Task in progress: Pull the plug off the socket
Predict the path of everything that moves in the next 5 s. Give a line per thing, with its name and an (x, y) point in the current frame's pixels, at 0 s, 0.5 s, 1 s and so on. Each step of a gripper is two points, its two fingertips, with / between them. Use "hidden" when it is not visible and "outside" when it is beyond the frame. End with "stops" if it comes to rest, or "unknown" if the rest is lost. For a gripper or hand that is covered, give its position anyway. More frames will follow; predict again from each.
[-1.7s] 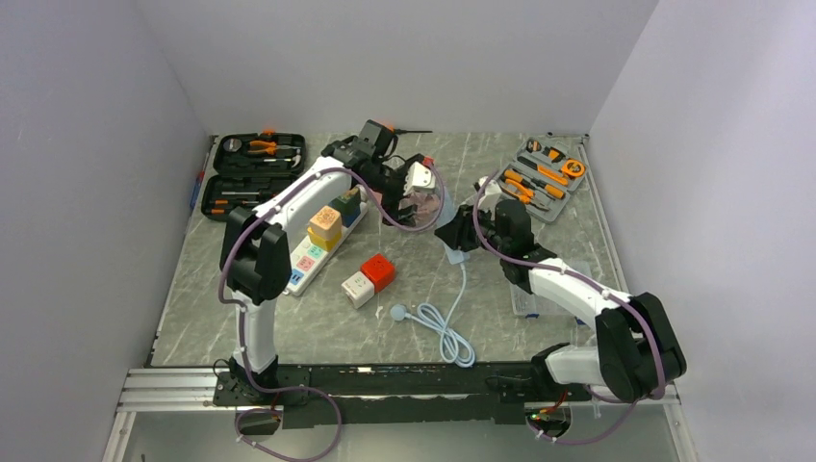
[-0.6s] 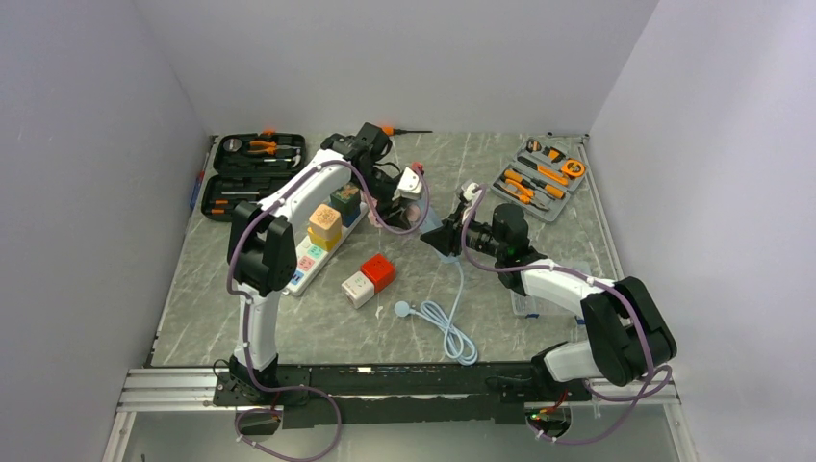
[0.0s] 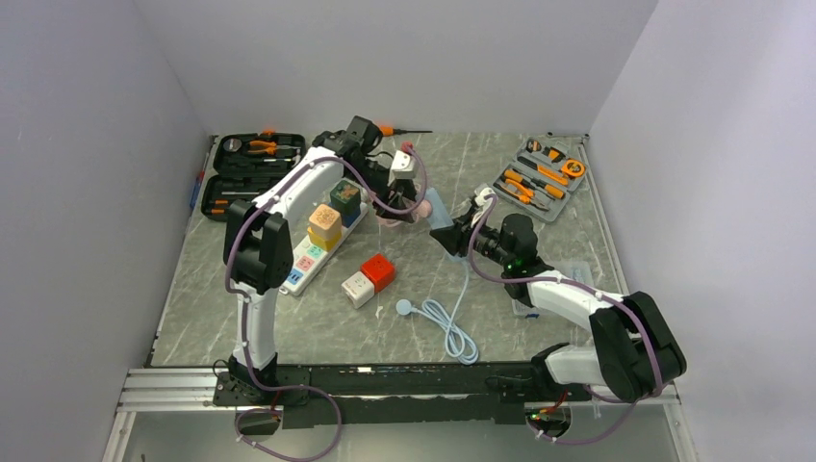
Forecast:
light blue power strip: (442, 223) (441, 222) (440, 223) (440, 226) (439, 230) (441, 230) (439, 229) (436, 227) (439, 222) (463, 211) (468, 207)
round pink plug: (423, 208) (423, 206) (422, 207) (421, 210) (420, 214) (422, 213) (420, 214) (419, 212) (420, 211) (416, 223) (419, 226)
robot's left gripper: (419, 203)/(414, 221) (417, 201)/(409, 225) (419, 213)/(417, 219) (418, 215)/(415, 221) (417, 218)/(414, 225) (419, 215)/(417, 221) (417, 218)/(415, 224) (415, 216)/(412, 223) (416, 216)/(413, 223) (413, 229)/(409, 236) (415, 231)/(413, 237)
robot's right gripper: (431, 230)/(437, 224) (428, 229)/(433, 224) (427, 229)/(432, 224) (421, 221)/(433, 210) (417, 223)/(428, 209) (413, 240)/(425, 223) (417, 230)/(422, 224) (416, 226)/(421, 220) (419, 223)/(424, 217) (444, 208)/(451, 205) (454, 202)/(463, 201)

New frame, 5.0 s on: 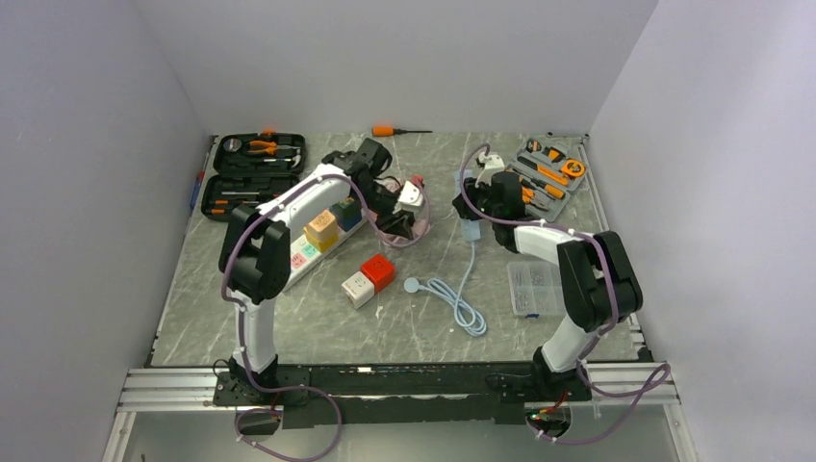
red cube socket: (377, 271) (377, 271) (377, 271) (377, 271) (377, 271) (377, 271) (377, 271) (380, 275) (386, 285) (380, 300) (379, 302)
robot's left gripper: (415, 231)/(413, 237) (416, 216)/(416, 222) (413, 201)/(417, 225) (390, 162)/(403, 190) (320, 198)/(341, 219) (311, 220)/(331, 244) (311, 228)/(329, 253) (295, 230)/(316, 259) (289, 224)/(312, 254) stops
robot's right gripper: (455, 202)/(463, 201) (458, 207)/(483, 208) (447, 210)/(479, 212) (423, 260)/(434, 256) (410, 300)/(410, 299) (457, 291)/(457, 291) (444, 255)/(449, 255) (375, 233)/(376, 232) (373, 258)/(373, 257) (382, 274)/(407, 258) (374, 272)/(404, 252)

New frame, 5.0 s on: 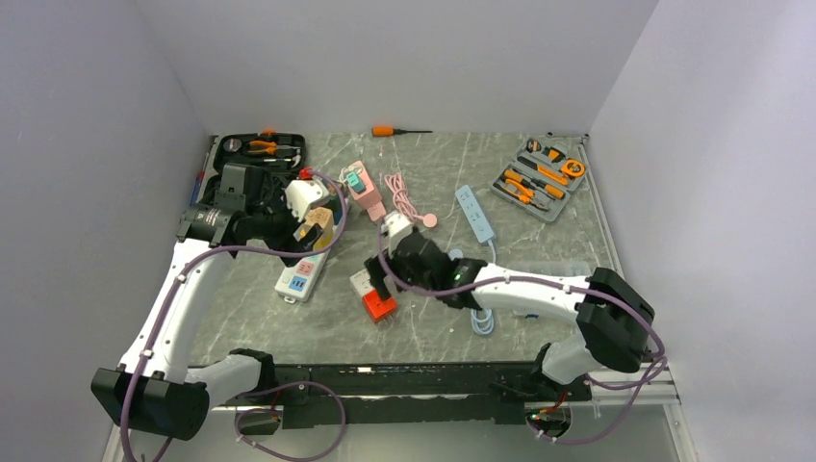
red cube socket: (379, 302) (379, 306) (377, 309) hidden (380, 295) (375, 281) (371, 288) (367, 286) (371, 290) (380, 295) (388, 299)
white cube plug adapter: (365, 282) (365, 283) (363, 286) (363, 286) (366, 274) (354, 268) (346, 281) (342, 282) (345, 284) (354, 283) (360, 278)
robot's left gripper: (289, 219)/(312, 251) (290, 222)/(313, 252) (288, 217)/(311, 248) (289, 211)/(313, 243) (306, 227)/(317, 270) (336, 262)/(329, 296) (350, 265)/(340, 293) (356, 266)/(345, 287) (358, 267)/(347, 286) (370, 269)/(358, 286) (375, 269)/(362, 284)
robot's right gripper: (372, 281)/(401, 259) (369, 312)/(396, 286) (365, 313)/(388, 291) (368, 312)/(385, 296) (375, 307)/(390, 288) (368, 298)/(376, 279) (364, 308)/(368, 289) (357, 306)/(361, 287) (359, 308)/(363, 290) (372, 311)/(377, 292) (379, 311)/(386, 292)

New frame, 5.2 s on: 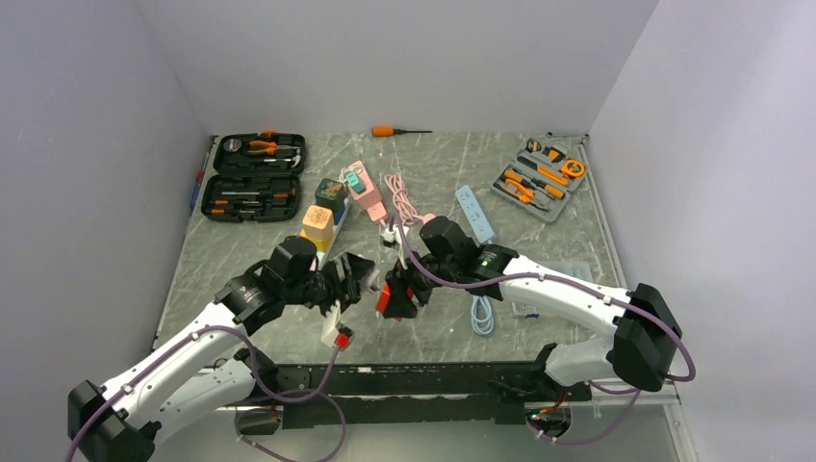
red cube socket: (391, 300) (417, 317) (445, 298) (449, 294) (450, 293) (454, 291) (466, 288) (474, 288) stops
white cube plug adapter: (362, 276) (332, 258) (335, 265) (350, 288) hidden hidden hidden hidden (445, 315) stops
robot's left gripper: (372, 263)/(358, 278) (338, 243)/(326, 260) (342, 252)/(331, 269) (360, 277)/(347, 294) (390, 305)/(374, 323) (427, 299)/(409, 315) (451, 298)/(434, 314) (457, 305)/(443, 331) (445, 289)/(439, 321) (383, 164)/(396, 200) (307, 168)/(334, 191)
robot's right gripper: (384, 314)/(392, 296) (408, 322)/(422, 307) (433, 301)/(454, 293) (436, 293)/(472, 288) (443, 252)/(481, 252) (466, 239)/(505, 243) (472, 236)/(511, 241) (474, 236)/(513, 241) (472, 231)/(510, 238) (456, 212)/(493, 218) (403, 213)/(439, 209)

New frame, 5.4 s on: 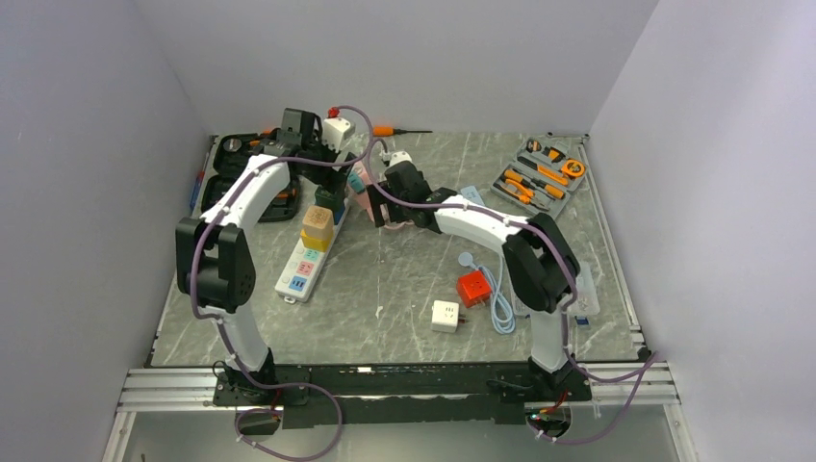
pink power strip with teal adapter: (365, 191) (368, 194) (376, 200) (390, 215) (392, 217) (393, 218) (393, 218) (392, 219) (392, 224) stops
white power strip with coloured cubes: (312, 251) (307, 250) (292, 248) (290, 244) (289, 242) (292, 241) (291, 241) (291, 241) (291, 242) (293, 246) (298, 254)
white corded plug: hidden hidden (356, 177) (369, 194) (370, 194) hidden hidden hidden (370, 197) stops
robot's left gripper: (318, 168)/(345, 186) (323, 178)/(346, 196) (303, 193)/(326, 210) (299, 207)/(326, 225) (320, 157)/(346, 177) (352, 193)/(370, 208) (359, 194)/(372, 206) (367, 198)/(368, 198) (362, 205)/(363, 206) stops
robot's right gripper: (378, 216)/(408, 207) (377, 210)/(394, 206) (394, 231)/(403, 229) (410, 251)/(424, 248) (414, 207)/(429, 206) (416, 192)/(429, 192) (418, 189)/(429, 189) (418, 195)/(427, 196) (402, 196)/(417, 199) (377, 211)/(392, 206) (374, 223)/(380, 220)

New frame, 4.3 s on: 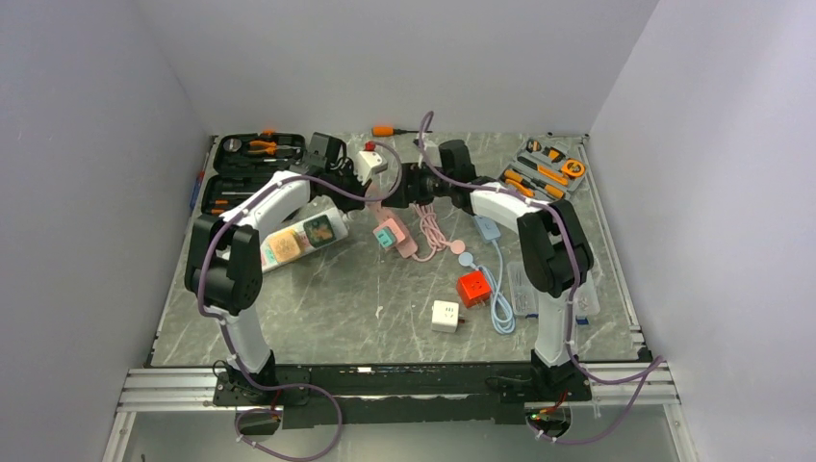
round pink plug: (458, 246) (459, 245) (455, 249) (456, 249) (456, 249) (456, 250) (454, 253) (454, 253) (455, 252) (467, 244) (479, 236)
pink power strip with teal adapter: (393, 228) (393, 227) (394, 234) (396, 237) (396, 238) (396, 240) (394, 243) (395, 244) (397, 242) (410, 230) (423, 218)
white power strip with coloured cubes: (291, 244) (297, 252) (298, 256) (298, 259) (298, 260) (299, 262) (300, 263) (300, 264) (300, 265) (301, 270) (302, 274)
white corded plug: (370, 199) (372, 196) (373, 203) (374, 210) (371, 212) (369, 216) (369, 219) (370, 221) (372, 222) (376, 234) (380, 246)
robot's left gripper: (363, 204)/(364, 205) (366, 205)/(367, 207) (363, 209)/(366, 213) (360, 193)/(370, 219) (369, 210)/(366, 234) (369, 222)/(367, 232) (367, 228)/(366, 231) (369, 231)/(368, 234) (368, 231)/(367, 235) (368, 230)/(367, 234) (369, 252)/(368, 255)
robot's right gripper: (383, 203)/(399, 201) (378, 218)/(389, 214) (375, 226)/(380, 224) (379, 229)/(384, 226) (377, 231)/(382, 227) (375, 232)/(379, 228) (375, 236)/(379, 231) (378, 237)/(381, 233) (378, 237)/(382, 233) (381, 235)/(386, 232) (408, 208)/(414, 206)

